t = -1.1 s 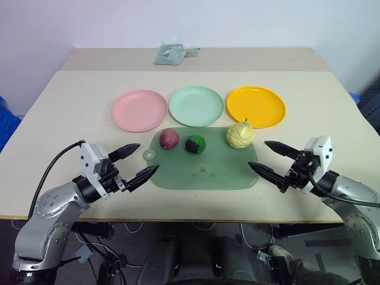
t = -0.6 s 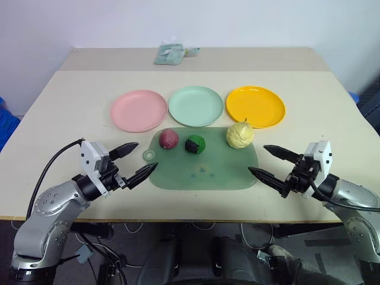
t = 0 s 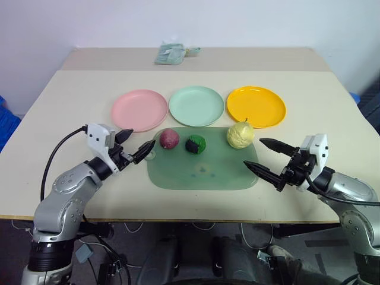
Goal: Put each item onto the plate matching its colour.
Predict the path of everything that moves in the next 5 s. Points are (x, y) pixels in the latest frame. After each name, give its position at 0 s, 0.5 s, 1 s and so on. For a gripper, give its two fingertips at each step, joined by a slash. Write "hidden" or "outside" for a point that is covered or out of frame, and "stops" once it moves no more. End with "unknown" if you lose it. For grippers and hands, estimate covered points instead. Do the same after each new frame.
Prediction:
dark red round fruit: (169, 139) (169, 139) (169, 139) (169, 138) (166, 134) (155, 127) (135, 122) (132, 120) (132, 120) (132, 120) hidden
green and black round fruit: (195, 144) (195, 144) (195, 144) (195, 144) (195, 144) (195, 144) (195, 144) (195, 144) (196, 144) (194, 130) (184, 81)
left gripper: (134, 129)/(156, 140) (146, 121)/(168, 130) (154, 126)/(175, 134) (159, 131)/(178, 138) (159, 131)/(175, 135) (147, 123)/(165, 125) (127, 111)/(148, 109) (142, 119)/(161, 125) (176, 136)/(190, 154) (189, 125)/(199, 136) (179, 82)/(191, 85)
right gripper: (259, 140)/(243, 161) (254, 130)/(238, 154) (246, 127)/(232, 153) (241, 126)/(228, 154) (240, 125)/(227, 152) (240, 122)/(226, 149) (240, 119)/(225, 145) (237, 118)/(222, 143) (239, 126)/(225, 151) (248, 130)/(231, 155) (252, 128)/(233, 153)

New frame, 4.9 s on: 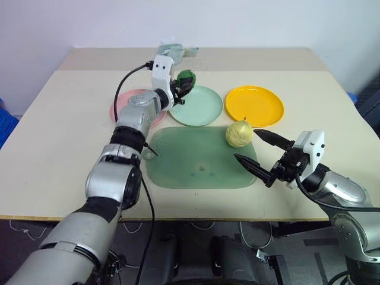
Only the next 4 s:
dark red round fruit: hidden hidden (131, 118) (129, 119) (129, 119) (129, 119) (126, 120) (123, 121) (128, 120)
green and black round fruit: (186, 80) (181, 93) (178, 107) (176, 108) (176, 108) (175, 109) (173, 108) (170, 109) (175, 108)
yellow pear: (240, 135) (239, 134) (237, 134) (235, 133) (235, 133) (232, 135) (236, 107) (245, 106) (251, 106)
left gripper: (181, 79)/(193, 81) (166, 111)/(178, 124) (151, 148)/(161, 172) (152, 151)/(165, 177) (148, 154)/(158, 184) (151, 147)/(163, 176) (153, 143)/(166, 172) (151, 145)/(166, 172) (137, 129)/(158, 147)
right gripper: (253, 130)/(234, 154) (247, 119)/(227, 141) (241, 108)/(221, 126) (232, 112)/(214, 129) (232, 112)/(215, 130) (228, 115)/(226, 118) (234, 85)/(232, 88) (244, 80)/(239, 84) (256, 78)/(238, 94)

